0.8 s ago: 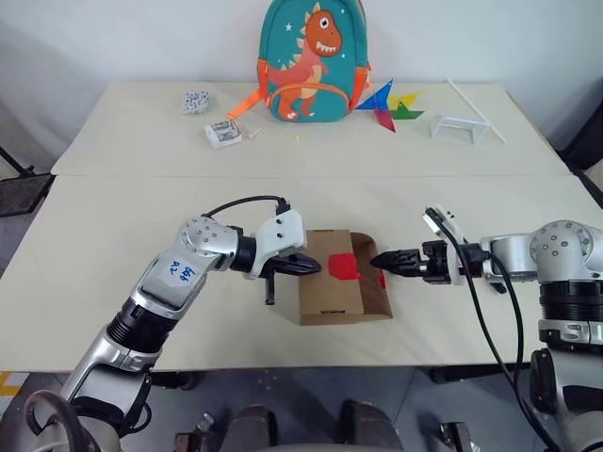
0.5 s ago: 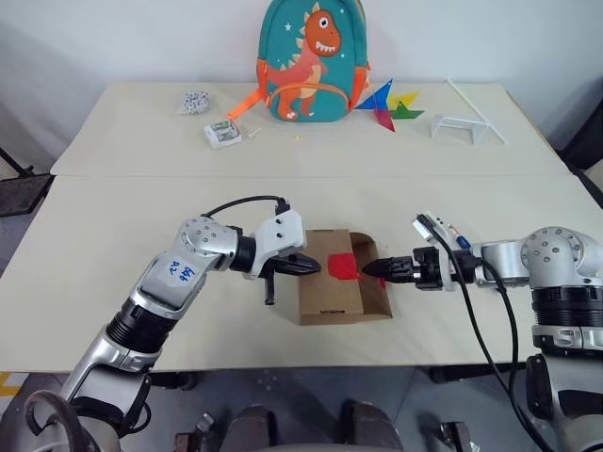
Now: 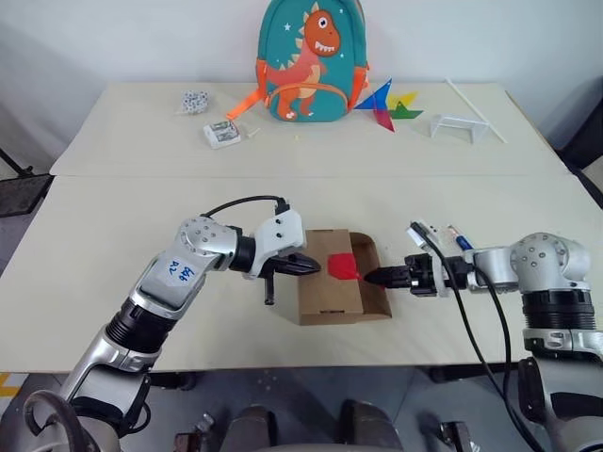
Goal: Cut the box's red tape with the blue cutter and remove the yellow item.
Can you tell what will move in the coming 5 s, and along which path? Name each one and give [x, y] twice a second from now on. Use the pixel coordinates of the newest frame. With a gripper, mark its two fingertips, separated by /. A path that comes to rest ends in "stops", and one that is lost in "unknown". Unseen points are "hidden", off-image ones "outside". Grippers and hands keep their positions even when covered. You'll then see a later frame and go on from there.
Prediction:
brown cardboard box with red tape: [343, 278] [343, 278] [344, 262] [341, 239] [342, 236] [342, 235] [341, 235] [341, 238] [338, 240] [320, 237] [306, 247]
yellow plush toy: hidden hidden hidden hidden hidden hidden hidden hidden [321, 251] [299, 249] [266, 266]
left gripper: [321, 266]/[320, 269] [321, 266]/[320, 269] [314, 254]/[313, 257] [294, 255]/[293, 258] [290, 263]/[289, 266] [285, 232]/[284, 234] [318, 232]/[318, 234] [315, 233]/[315, 236] [295, 235]/[294, 238] [260, 242]/[259, 246] [256, 275]/[255, 279]
right gripper: [364, 276]/[364, 279] [358, 281]/[358, 283] [360, 266]/[360, 268] [352, 239]/[353, 242] [351, 237]/[352, 240] [350, 236]/[351, 238] [347, 235]/[348, 237] [357, 238]/[358, 241] [368, 241]/[369, 244] [357, 233]/[358, 235] [345, 246]/[346, 249]

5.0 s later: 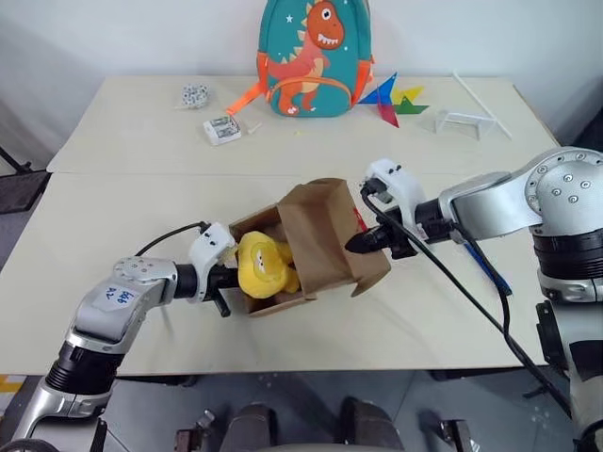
brown cardboard box with red tape: [306, 247] [327, 256] [340, 247] [345, 248] [345, 248] [345, 248] [343, 248] [350, 249] [353, 252] [347, 263] [355, 265]
yellow plush toy: [266, 266] [286, 271] [301, 264] [301, 266] [301, 266] [301, 265] [298, 266] [303, 268] [311, 251] [337, 162] [154, 239]
left gripper: [256, 275]/[255, 279] [259, 265]/[258, 267] [272, 255]/[272, 257] [269, 251]/[268, 257] [245, 243]/[245, 265] [221, 236]/[223, 273] [248, 239]/[247, 278] [282, 247]/[282, 277] [305, 239]/[306, 255] [316, 156]/[318, 163] [140, 241]/[142, 245]
right gripper: [345, 246]/[346, 249] [367, 255]/[368, 258] [369, 248]/[370, 250] [367, 242]/[367, 249] [388, 230]/[386, 261] [408, 218]/[404, 274] [407, 222]/[403, 287] [400, 231]/[393, 294] [398, 234]/[389, 294] [401, 224]/[389, 279] [370, 223]/[362, 287]

